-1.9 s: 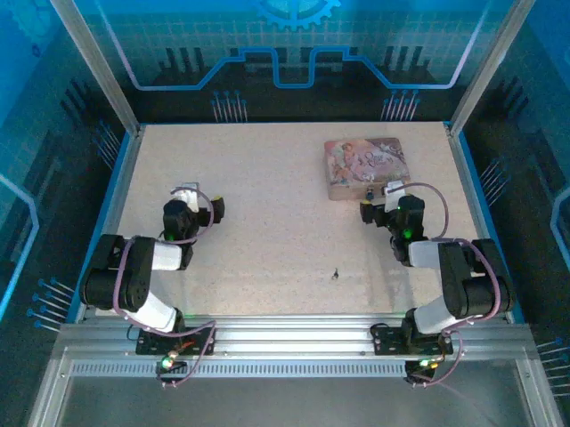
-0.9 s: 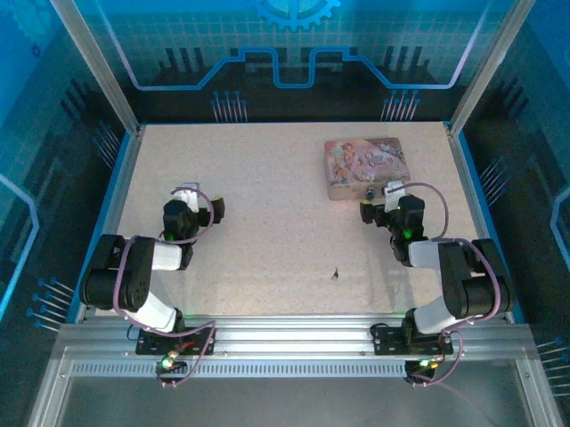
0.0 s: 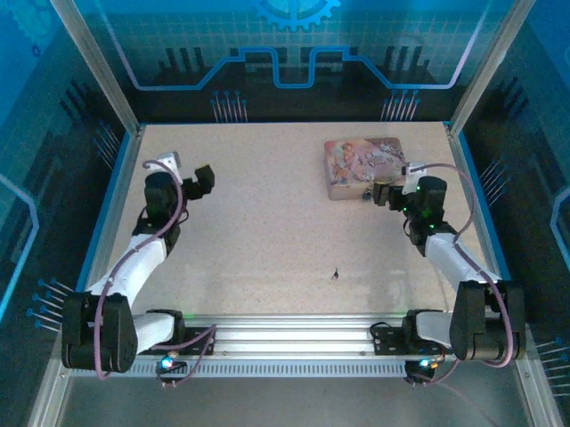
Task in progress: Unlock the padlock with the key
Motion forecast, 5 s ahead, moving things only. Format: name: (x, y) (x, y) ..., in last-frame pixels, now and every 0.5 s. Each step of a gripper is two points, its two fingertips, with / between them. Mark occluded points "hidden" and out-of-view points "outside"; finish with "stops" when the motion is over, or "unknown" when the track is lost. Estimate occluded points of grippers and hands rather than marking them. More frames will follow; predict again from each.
pink illustrated tin box: (366, 168) (366, 168) (365, 168) (363, 168) (361, 168) (352, 173) (332, 185) (307, 199) (292, 209) stops
small metal padlock: (367, 194) (367, 194) (366, 193) (365, 193) (362, 194) (353, 199) (331, 212) (301, 227) (281, 238) stops
robot's left gripper: (175, 175)/(204, 168) (236, 187)/(260, 179) (296, 180)/(316, 175) (322, 180)/(340, 176) (322, 182)/(339, 177) (315, 186)/(333, 180) (292, 200)/(312, 195) (262, 211)/(284, 205) (247, 212)/(270, 204) (243, 212)/(268, 202) (246, 219)/(271, 213)
robot's right gripper: (380, 184)/(410, 183) (392, 171)/(417, 179) (389, 157)/(410, 167) (381, 163)/(396, 171) (380, 164)/(395, 171) (373, 171)/(389, 177) (351, 185)/(367, 188) (323, 211)/(341, 211) (309, 228)/(328, 226) (310, 229)/(334, 227) (331, 237)/(356, 236)

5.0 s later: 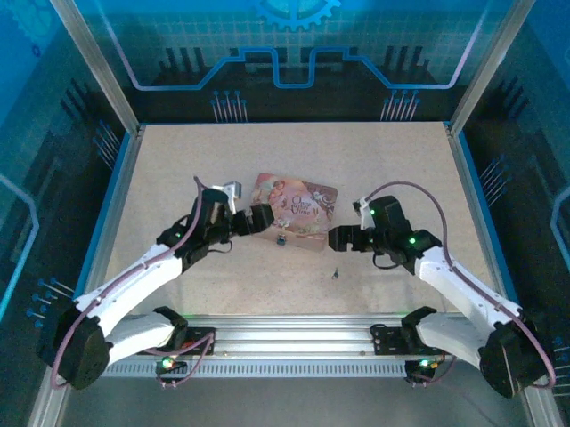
small metal key: (336, 274) hidden hidden hidden hidden hidden hidden hidden hidden hidden (315, 218)
robot's left gripper: (245, 218)/(271, 212) (261, 251)/(286, 246) (265, 249)/(289, 243) (265, 249)/(289, 243) (265, 249)/(289, 243) (264, 249)/(288, 243) (263, 250)/(287, 244) (256, 243)/(277, 233) (265, 236)/(283, 224) (278, 230)/(292, 217) (296, 223)/(302, 203)
robot's right gripper: (331, 236)/(356, 235) (332, 276)/(351, 275) (330, 275)/(344, 276) (334, 276)/(342, 277) (333, 277)/(341, 277) (334, 277)/(340, 277) (329, 277)/(330, 277) (335, 262)/(335, 261) (340, 238)/(341, 238) (332, 226)/(332, 226) (318, 218)/(319, 218)

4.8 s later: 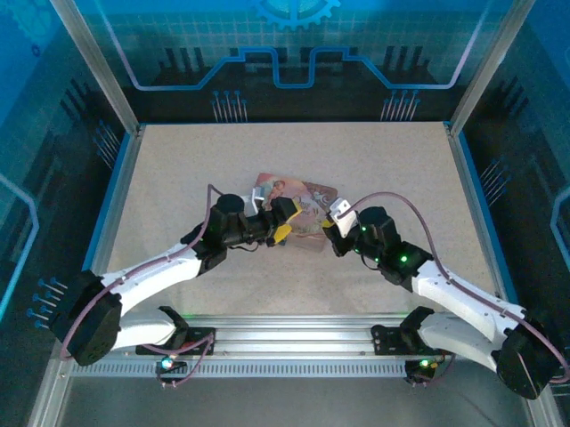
small metal key: (320, 221) (307, 215) (296, 210) (295, 213) (295, 217) (296, 220) (296, 219) (297, 216) (294, 210) (283, 220) (282, 220)
robot's left gripper: (291, 227)/(301, 209) (297, 223)/(300, 199) (299, 225)/(301, 200) (299, 221)/(299, 199) (298, 220)/(297, 200) (298, 216)/(297, 204) (297, 213)/(297, 210) (295, 219)/(295, 211) (288, 228)/(287, 208) (286, 230)/(282, 209) (285, 225)/(282, 213)
robot's right gripper: (324, 223)/(325, 222) (309, 214)/(310, 213) (297, 213)/(298, 213) (297, 216)/(298, 215) (298, 222)/(299, 221) (300, 224)/(300, 223) (300, 223)/(300, 222) (302, 221)/(302, 221) (299, 211)/(300, 211) (286, 223)/(286, 222) (282, 223)/(283, 222)

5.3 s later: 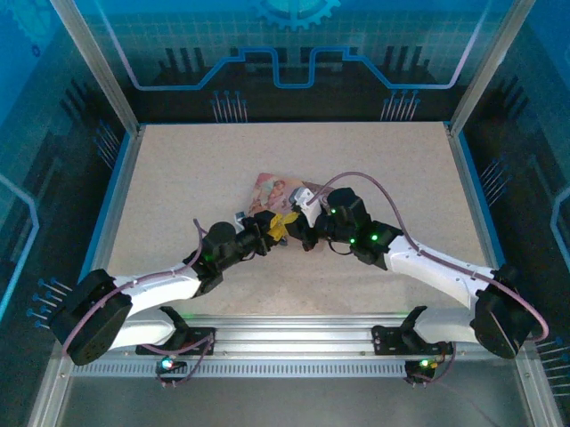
small metal key: (281, 220) (281, 221) (281, 222) (287, 215) (292, 210) (292, 208) (290, 209) (288, 211) (287, 215) (293, 220) (294, 222)
robot's left gripper: (284, 223)/(281, 215) (284, 223)/(282, 219) (283, 220)/(283, 220) (279, 200)/(279, 199) (288, 202)/(288, 202) (288, 194)/(288, 194) (288, 194)/(288, 194) (286, 196)/(286, 196) (276, 200)/(283, 200) (249, 225)/(274, 227) (257, 246)/(283, 251)
robot's right gripper: (283, 222)/(283, 222) (284, 223)/(284, 223) (285, 224)/(285, 223) (300, 222)/(306, 216) (303, 214)/(306, 206) (291, 222)/(293, 216) (287, 216)/(288, 213) (286, 214)/(286, 213) (289, 216)/(289, 216) (298, 222)/(299, 222) (296, 219)/(297, 219)

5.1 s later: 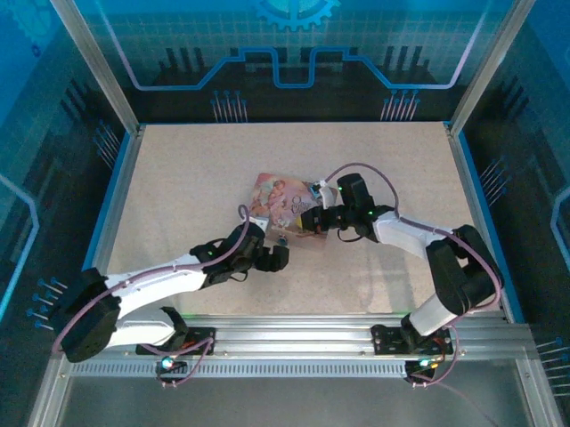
small metal key: (294, 222) (296, 224) (296, 224) (297, 224) (297, 225) (297, 225) (298, 226) (305, 218) (318, 249) (313, 255) (305, 252)
robot's left gripper: (259, 248)/(284, 253) (265, 245)/(289, 249) (272, 242)/(292, 246) (278, 243)/(293, 247) (283, 244)/(294, 246) (285, 244)/(295, 246) (287, 245)/(293, 246) (292, 245)/(298, 245) stops
robot's right gripper: (298, 221)/(298, 221) (300, 225)/(301, 225) (301, 225)/(301, 225) (302, 225)/(302, 225) (302, 225)/(302, 225) (302, 225)/(302, 225) (303, 225)/(303, 225) (310, 217)/(310, 217) (322, 249)/(323, 249) (315, 257)/(315, 257) (308, 255)/(308, 254)

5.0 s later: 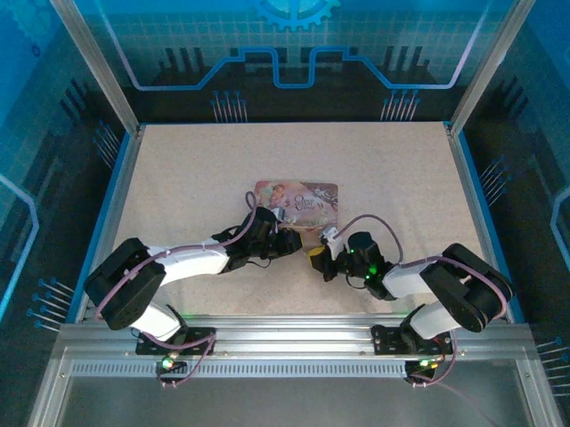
robot's right gripper: (308, 255)/(308, 254) (306, 250)/(306, 250) (306, 249)/(306, 249) (306, 250)/(306, 250) (305, 249)/(306, 248) (306, 247)/(306, 246) (305, 246)/(306, 246) (306, 248)/(306, 248) (303, 247)/(303, 247) stops

